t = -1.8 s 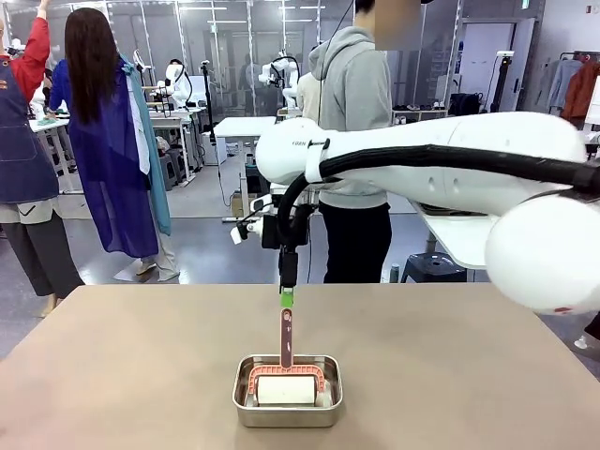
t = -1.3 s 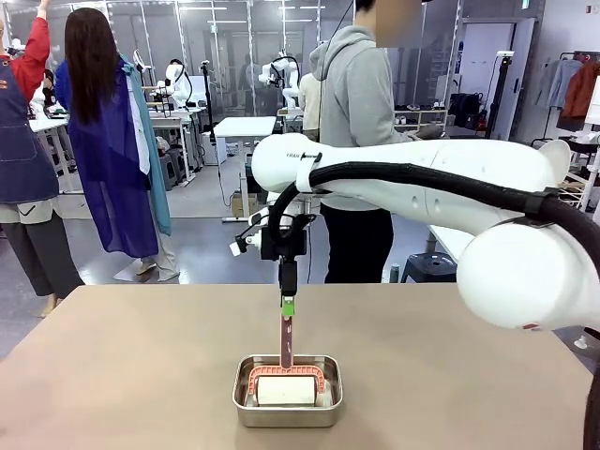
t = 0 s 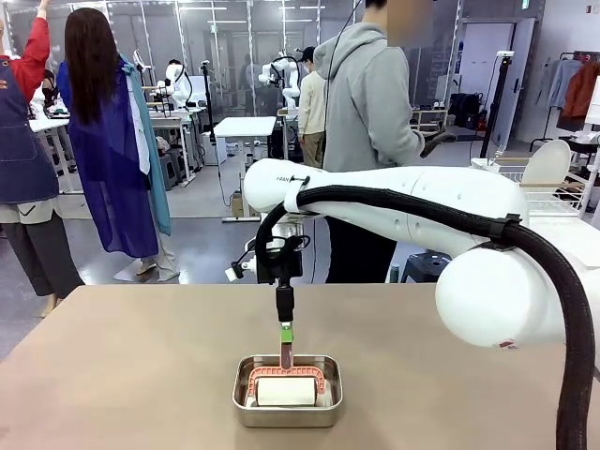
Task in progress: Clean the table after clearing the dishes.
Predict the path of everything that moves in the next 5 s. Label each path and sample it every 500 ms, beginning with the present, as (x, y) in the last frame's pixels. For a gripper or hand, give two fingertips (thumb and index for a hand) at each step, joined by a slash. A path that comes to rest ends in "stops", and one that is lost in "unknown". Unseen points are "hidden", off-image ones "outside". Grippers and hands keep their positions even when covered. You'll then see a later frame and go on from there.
pink lint roller: (286, 370) (286, 369) (285, 353) (301, 337) (317, 320) (342, 298) (385, 271) (372, 297) (368, 317) (372, 337) (415, 335)
dark dish cloth: (434, 143) hidden hidden hidden hidden hidden (438, 138) (443, 144) (438, 151) (435, 149) (420, 154)
metal utensil: hidden hidden hidden hidden hidden (434, 183) hidden hidden hidden hidden (489, 128)
hand on the left: (425, 139)/(427, 144) (453, 128)/(457, 133) (490, 139)/(489, 148) (475, 151)/(472, 160) (459, 163)/(455, 171) (445, 166)/(440, 173) (437, 140)/(435, 148) (432, 143)/(433, 151) (430, 146)/(430, 154) (425, 143)/(425, 152) (472, 125)/(472, 135)
robot's right gripper: (288, 342)/(287, 343) (285, 342)/(285, 343) (287, 327)/(285, 328) (322, 273)/(318, 274) (340, 280)/(335, 282) (346, 268)/(340, 268) (410, 250)/(404, 246) (400, 285)/(393, 279) (394, 308)/(387, 302) (397, 326)/(391, 320) (428, 325)/(421, 319)

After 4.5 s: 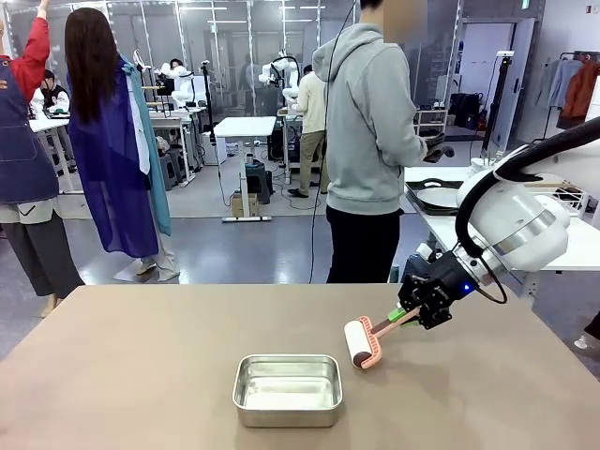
pink lint roller: (372, 337) (415, 335) (468, 332) (507, 323) (526, 300) (530, 298) (530, 299) (460, 312) (372, 327) (285, 343) (287, 340)
white plate: (448, 198) (448, 198) (448, 198) (448, 198) (448, 198) (448, 184) (443, 174) (444, 169) (448, 165) (451, 160) (517, 153)
dark dish cloth: (435, 149) (420, 154) (412, 161) (412, 167) hidden hidden (422, 172) (430, 165) (440, 156) (450, 146) hidden
metal utensil: hidden (489, 128) (489, 145) hidden hidden hidden hidden hidden hidden hidden hidden
hand on the left: (425, 143)/(425, 152) (472, 125)/(472, 135) (495, 130)/(492, 140) (501, 150)/(496, 161) (472, 187)/(471, 197) (452, 177)/(448, 186) (444, 167)/(439, 175) (445, 160)/(440, 170) (448, 154)/(444, 165) (451, 148)/(447, 160) (524, 138)/(519, 151)
robot's right gripper: (397, 326)/(391, 320) (428, 325)/(421, 319) (496, 317)/(487, 313) (535, 309)/(526, 308) (549, 272)/(538, 272) (551, 275)/(541, 275) (550, 275)/(540, 275) (532, 267)/(523, 268) (375, 252)/(371, 257) (287, 309)/(286, 317) (289, 308)/(288, 316)

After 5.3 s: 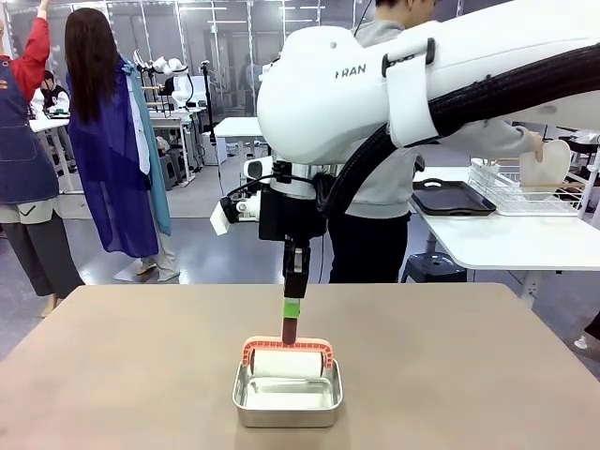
pink lint roller: (288, 340) (282, 344) (283, 354) (284, 362) stops
dark dish cloth: (415, 164) (412, 163) hidden hidden hidden hidden hidden hidden (426, 175) stops
hand on the left: (543, 144)/(541, 160) outside outside outside (358, 233)/(365, 238) (383, 231)/(390, 234) (356, 232)/(364, 236) (277, 229)/(277, 236) (235, 241)/(232, 251) (244, 257)/(241, 267) (252, 264)/(250, 273)
hand on the right: outside outside outside outside outside outside outside (351, 236)/(354, 244) (344, 244)/(347, 252) (346, 261)/(348, 270) (352, 270)/(354, 279)
robot's right gripper: (288, 308)/(288, 316) (282, 315)/(281, 321) (281, 323)/(280, 329) (284, 331)/(281, 343) (281, 321)/(278, 338) (283, 313)/(279, 335) (285, 313)/(281, 335) (285, 313)/(281, 335) (284, 312)/(280, 333) (304, 256)/(287, 252) (403, 271)/(394, 243)

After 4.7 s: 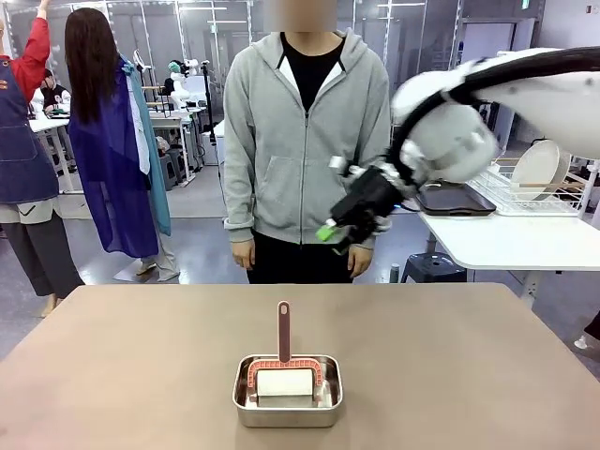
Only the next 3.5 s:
hand on the left: (252, 261)/(250, 270) (252, 266)/(249, 276) (238, 268)/(235, 277) stops
hand on the right: (350, 268)/(352, 278) (353, 272)/(355, 280) (338, 273)/(340, 282) stops
robot's right gripper: (340, 252)/(325, 237) (428, 284)/(422, 253) (438, 289)/(434, 258) (450, 284)/(447, 252) (579, 271)/(578, 235) outside outside outside

